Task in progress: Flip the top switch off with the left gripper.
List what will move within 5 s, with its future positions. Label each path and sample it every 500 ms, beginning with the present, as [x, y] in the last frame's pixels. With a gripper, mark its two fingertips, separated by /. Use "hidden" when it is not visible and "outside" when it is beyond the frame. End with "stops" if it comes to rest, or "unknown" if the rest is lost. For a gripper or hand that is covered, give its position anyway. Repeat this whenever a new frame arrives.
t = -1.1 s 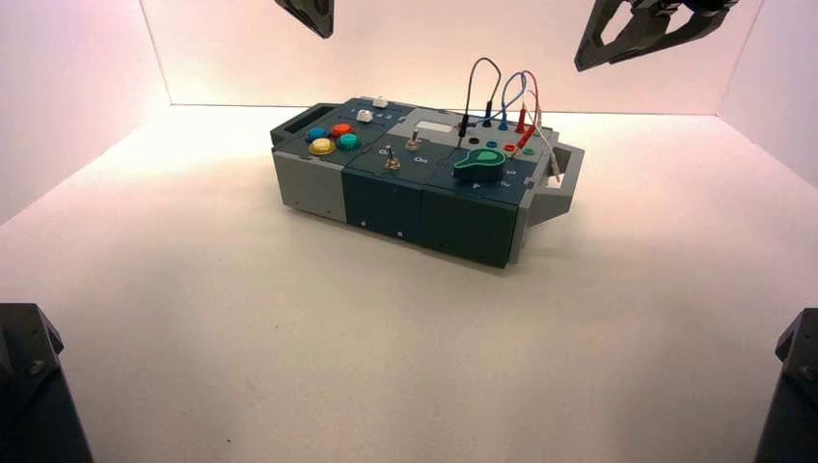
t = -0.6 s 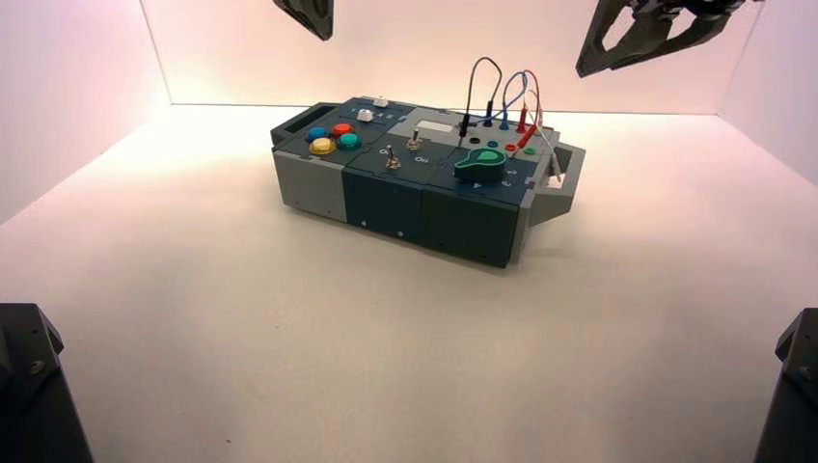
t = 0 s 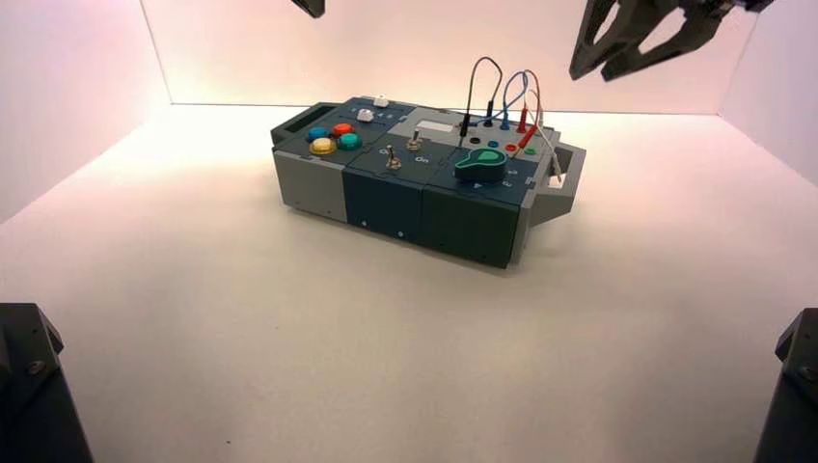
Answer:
robot's left gripper: outside outside [338, 8]/[338, 8] [339, 26]/[340, 26] [363, 51]/[363, 51] [393, 86]/[393, 86] [405, 101]/[405, 101] [413, 109]/[413, 109] [423, 120]/[423, 120] [421, 127]/[421, 127] [413, 124]/[413, 124]
robot's right gripper: [563, 60]/[645, 66] [575, 90]/[633, 104] [597, 126]/[599, 127] [590, 129]/[591, 129] [569, 162]/[570, 162] [557, 168]/[558, 169] stops

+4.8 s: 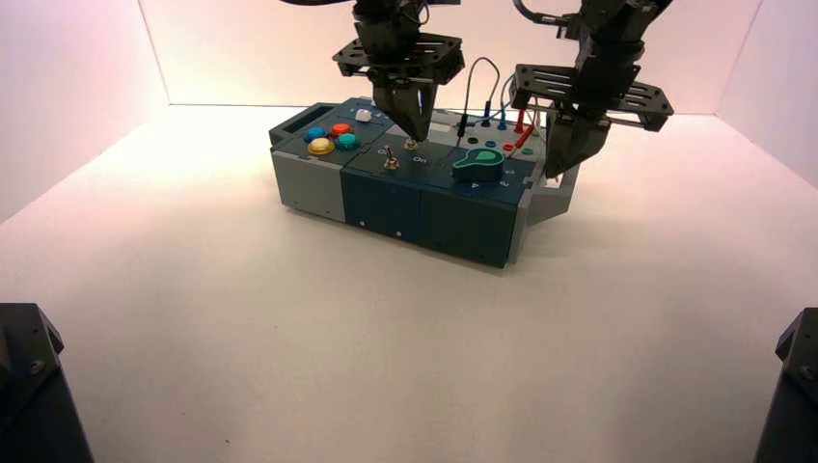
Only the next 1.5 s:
robot's left gripper: [416, 125]/[417, 125] [407, 117]/[407, 117] [398, 103]/[398, 104] [384, 71]/[384, 71]
robot's right gripper: [553, 171]/[553, 171] [552, 172]/[552, 173] [552, 170]/[552, 170] [569, 160]/[569, 160]

